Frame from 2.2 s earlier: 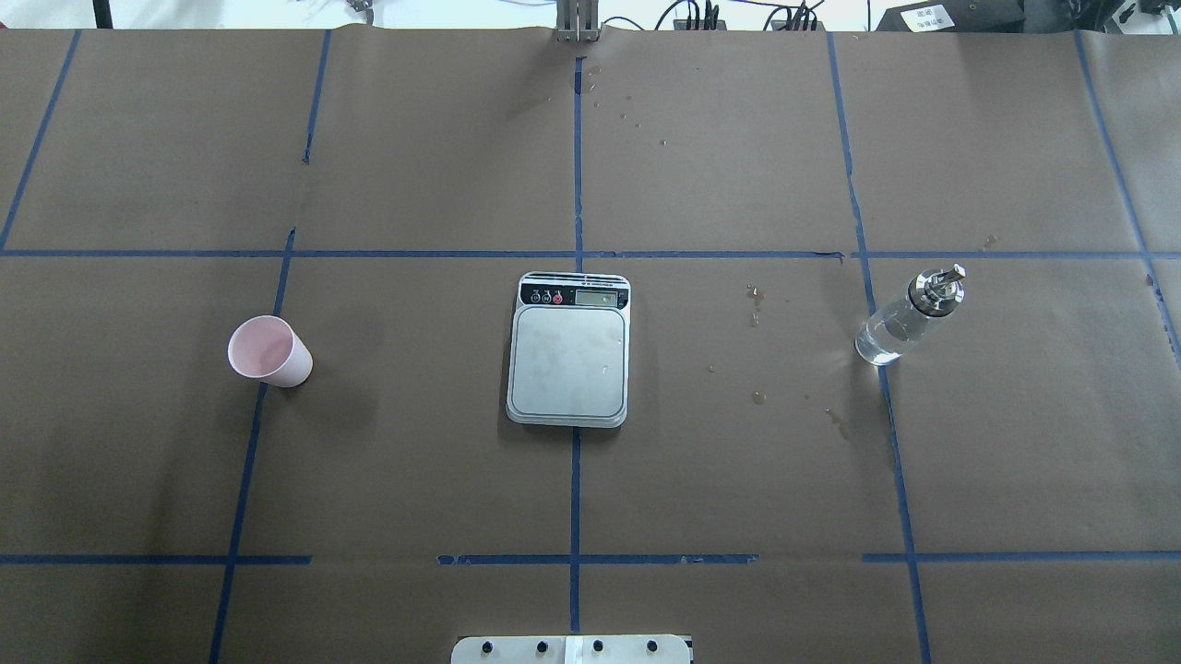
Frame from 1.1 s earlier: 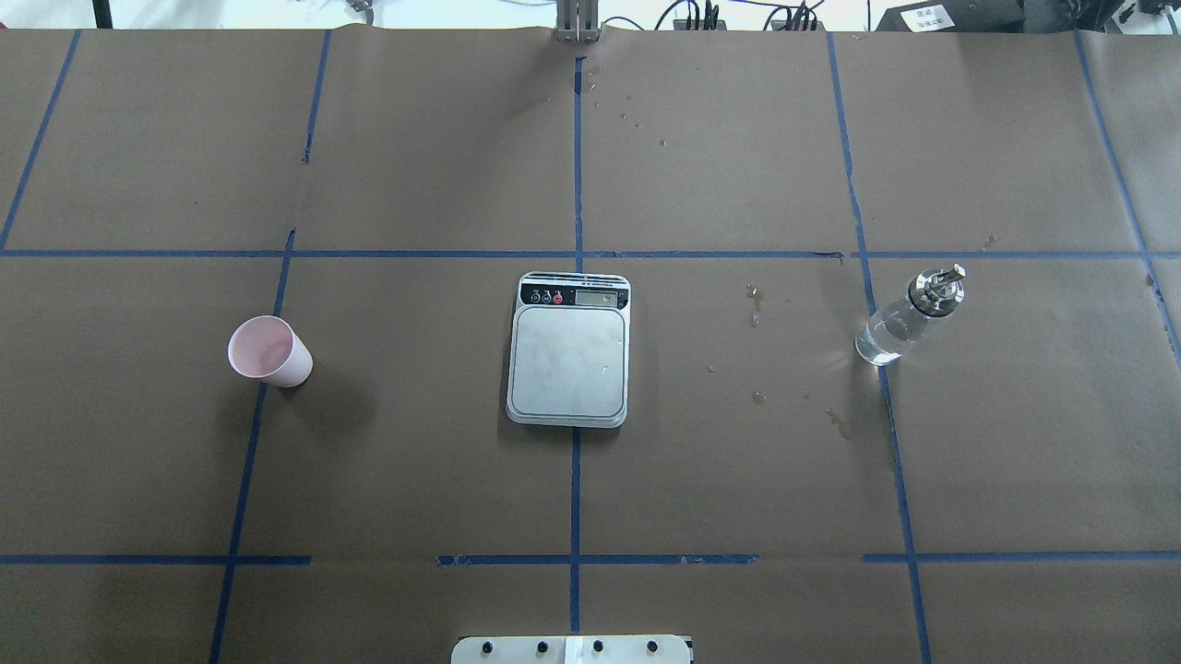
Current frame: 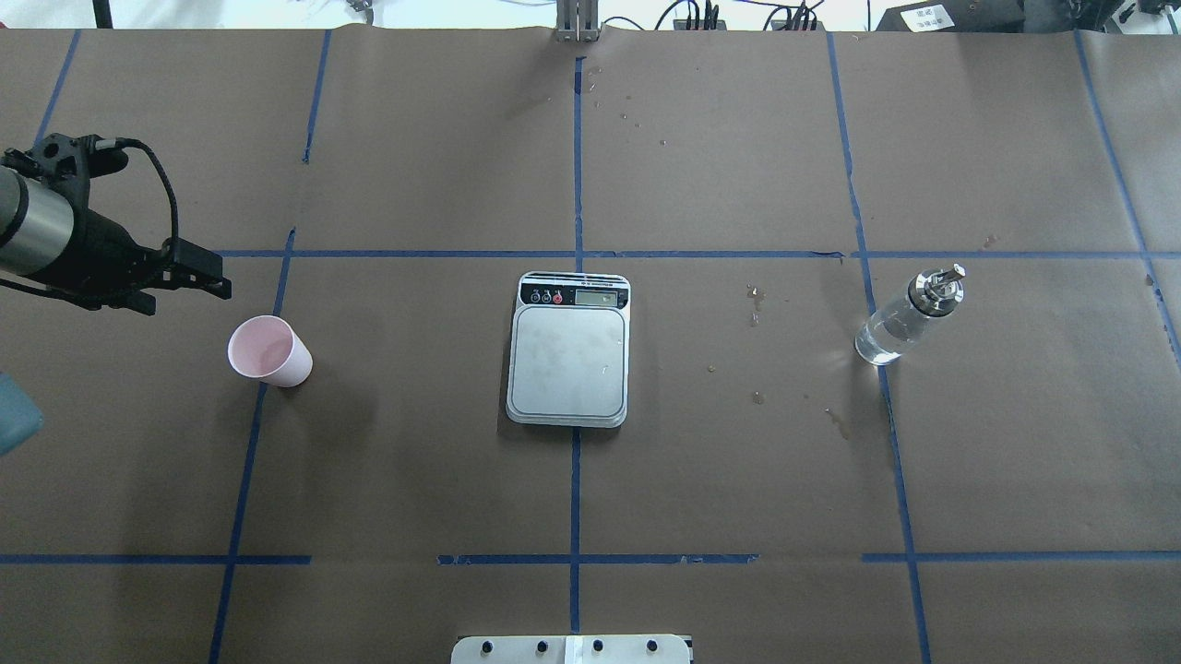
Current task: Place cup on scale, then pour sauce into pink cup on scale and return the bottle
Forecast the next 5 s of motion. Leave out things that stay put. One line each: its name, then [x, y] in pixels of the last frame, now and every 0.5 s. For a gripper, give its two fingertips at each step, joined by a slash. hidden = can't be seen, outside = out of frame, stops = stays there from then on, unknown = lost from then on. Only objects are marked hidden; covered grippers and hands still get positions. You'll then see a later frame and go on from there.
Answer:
pink cup: [269, 352] [269, 352] [269, 352] [271, 352] [282, 347] [310, 330] [430, 315] [553, 307] [563, 325] [568, 341] [567, 341]
robot's left gripper: [156, 306]/[227, 293] [181, 339]/[251, 326] [192, 353]/[262, 342] [210, 359]/[269, 349] [250, 357]/[252, 357] [268, 345]/[271, 345] [425, 300]/[428, 299] [522, 322]/[524, 321] [539, 341]/[541, 340] [540, 353]/[543, 352] [527, 356]/[549, 345]

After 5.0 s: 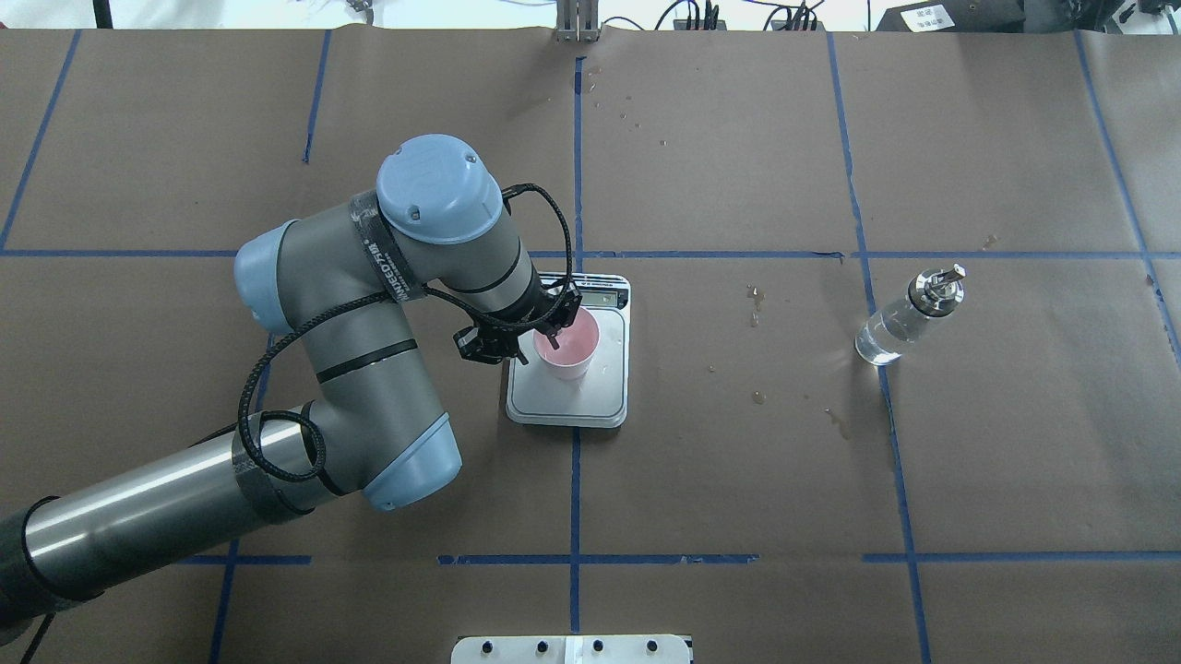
robot's left gripper: [525, 355]/[551, 343] [489, 334]/[560, 297] [416, 267]/[495, 235] [302, 191]/[385, 170] [200, 150]/[286, 140] [96, 136]/[182, 148] outside/[2, 155] outside outside stops
robot's right gripper: outside outside outside [1119, 272]/outside [983, 362]/[1072, 373] [921, 387]/[1006, 396] [897, 386]/[973, 391] [896, 369]/[969, 372] [890, 361]/[964, 361] [877, 346]/[949, 346] [874, 337]/[946, 337]

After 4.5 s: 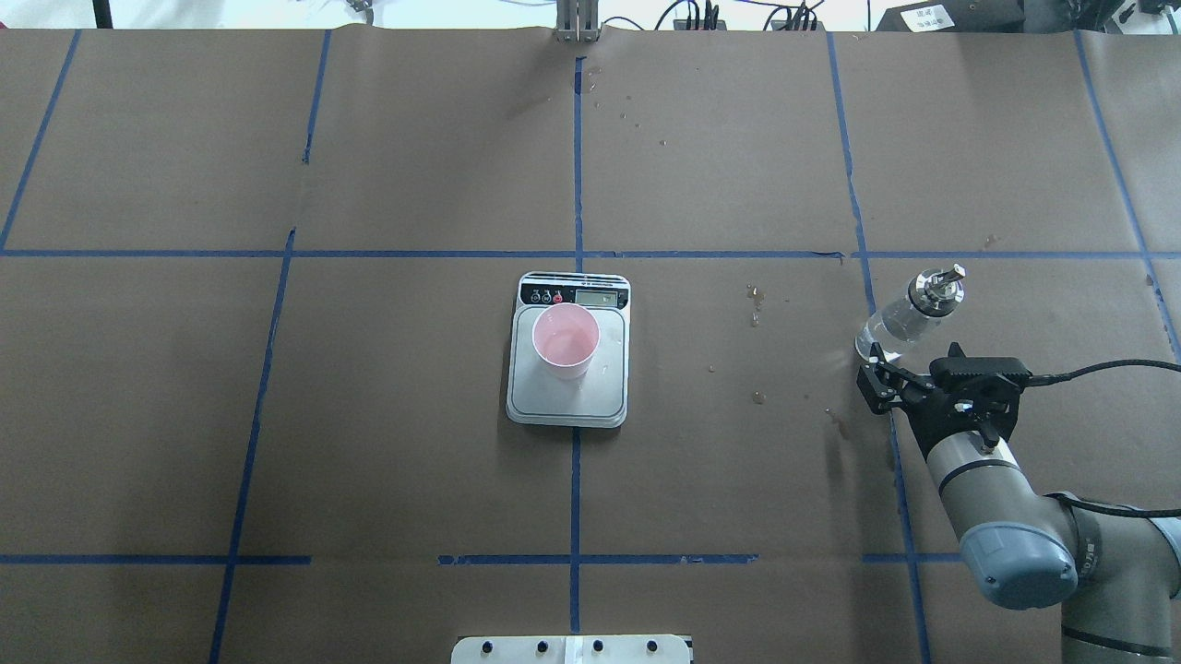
clear bottle with metal spout: [910, 319] [910, 319] [910, 319] [909, 317] [907, 307] [898, 284] [873, 232] [841, 197] [821, 183] [795, 192] [759, 225]
robot's right gripper: [877, 346]/[949, 346] [874, 337]/[946, 337] [865, 325]/[937, 325] [864, 306]/[936, 307] [867, 299]/[933, 300] [868, 272]/[920, 271] [828, 226]/[881, 220] [799, 193]/[857, 178] [804, 172]/[861, 144] [766, 190]/[815, 155] [719, 233]/[756, 200]

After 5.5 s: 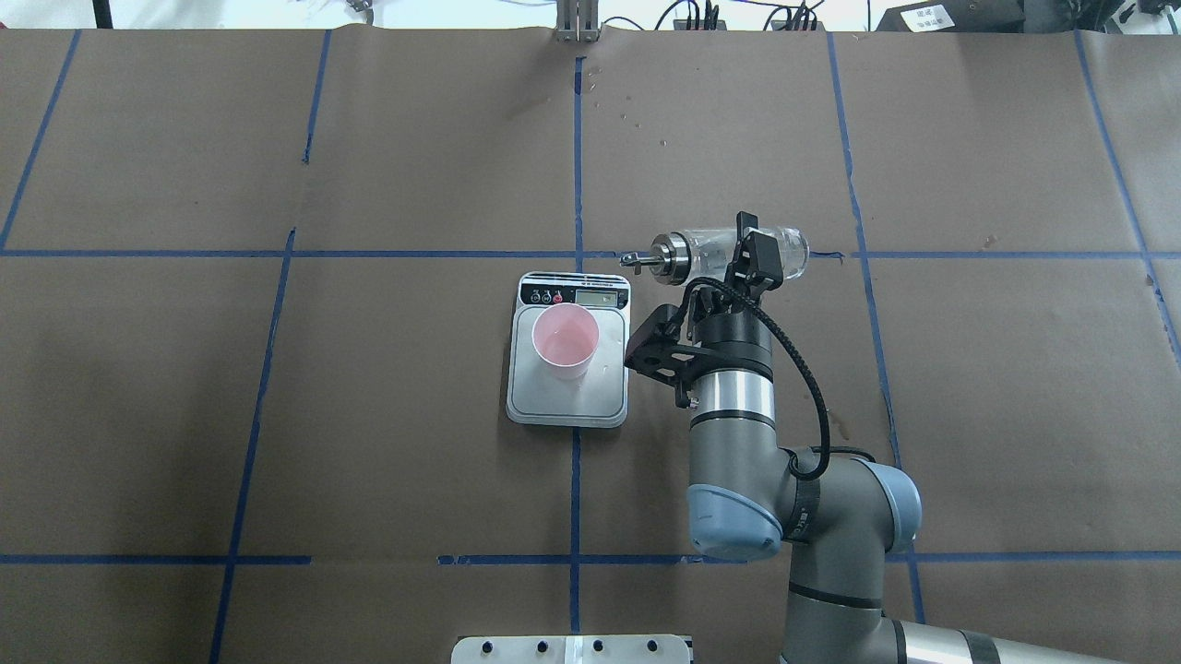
clear bottle with metal spout: [725, 255] [725, 248] [723, 241] [718, 239] [714, 237] [716, 237] [722, 243] [720, 259] [715, 274] [703, 283] [693, 284]
robot's right gripper: [716, 247]/[745, 216] [721, 239]/[737, 206] [723, 233]/[728, 201] [720, 230]/[714, 200] [720, 223]/[703, 196] [729, 216]/[700, 192] [731, 228]/[712, 204] [730, 244]/[725, 219] [712, 259]/[722, 233] [694, 270]/[716, 244] [674, 268]/[710, 241]

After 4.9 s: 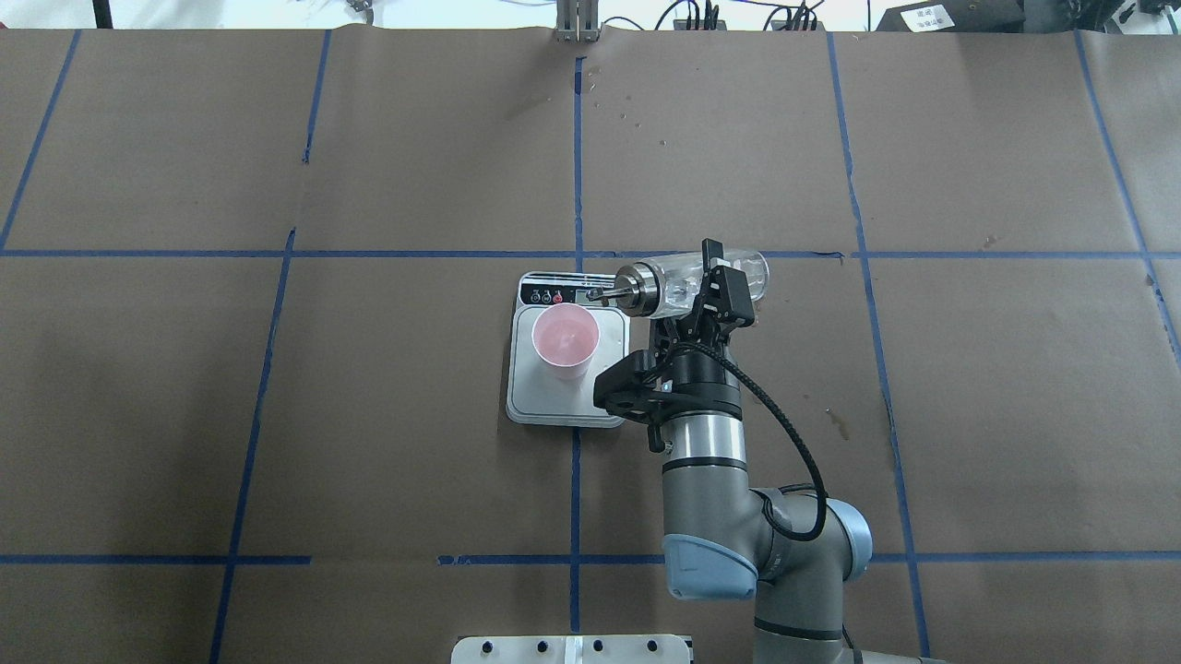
clear bottle with metal spout: [690, 284] [711, 290] [765, 310] [812, 321] [841, 317] [876, 314] [896, 315] [903, 317] [909, 319] [915, 321] [921, 323]
robot's right gripper: [676, 269]/[709, 242] [686, 270]/[734, 246] [741, 292]/[794, 276] [774, 305]/[826, 295] [800, 299]/[850, 292] [838, 290]/[889, 285] [866, 297]/[917, 292] [869, 304]/[918, 299] [869, 303]/[918, 298] [876, 304]/[924, 300] [883, 306]/[931, 302]

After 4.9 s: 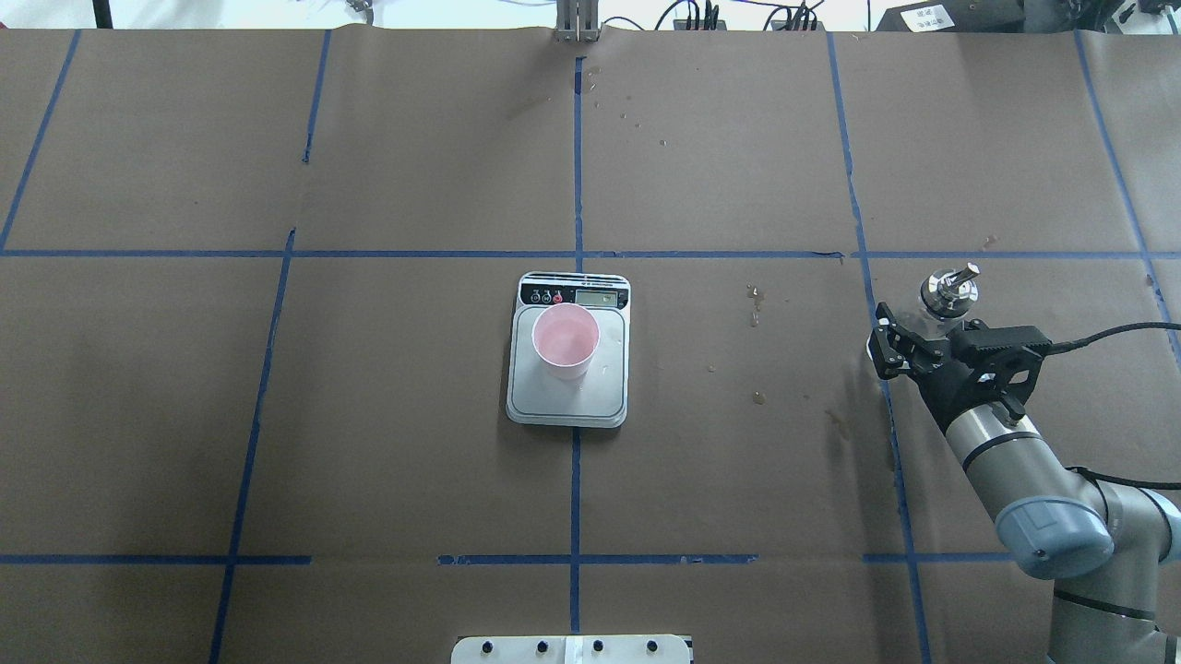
robot's right gripper: [882, 306]/[930, 302] [883, 307]/[931, 303] [879, 308]/[929, 304] [871, 313]/[939, 307] [868, 322]/[936, 315] [878, 327]/[947, 319] [886, 331]/[959, 322] [890, 347]/[962, 336] [918, 377]/[990, 365] [926, 420]/[1007, 407] [945, 434]/[1032, 434]

